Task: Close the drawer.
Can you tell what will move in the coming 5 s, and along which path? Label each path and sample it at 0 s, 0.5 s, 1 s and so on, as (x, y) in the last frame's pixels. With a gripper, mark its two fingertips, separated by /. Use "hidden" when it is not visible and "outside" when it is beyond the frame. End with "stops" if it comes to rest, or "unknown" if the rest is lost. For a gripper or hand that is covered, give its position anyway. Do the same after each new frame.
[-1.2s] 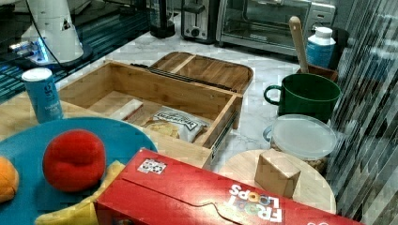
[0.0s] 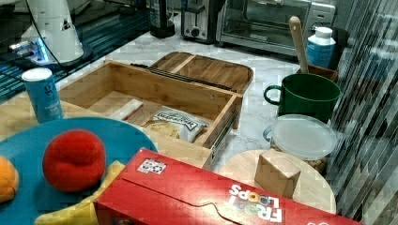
wooden drawer with black handle: (148, 114) (148, 114) (148, 114) (148, 114) (148, 114) (141, 119) (135, 125) (128, 131) (110, 147) (92, 162) (90, 164)
black robot gripper: outside (187, 15)/(189, 13) (190, 29)/(192, 27) (194, 43)/(196, 42) (198, 58)/(200, 56) (188, 70)/(190, 68) (179, 83)/(181, 80) (169, 95)/(171, 93) (156, 110)/(159, 108) (145, 123)/(148, 121) (145, 125)/(147, 123)

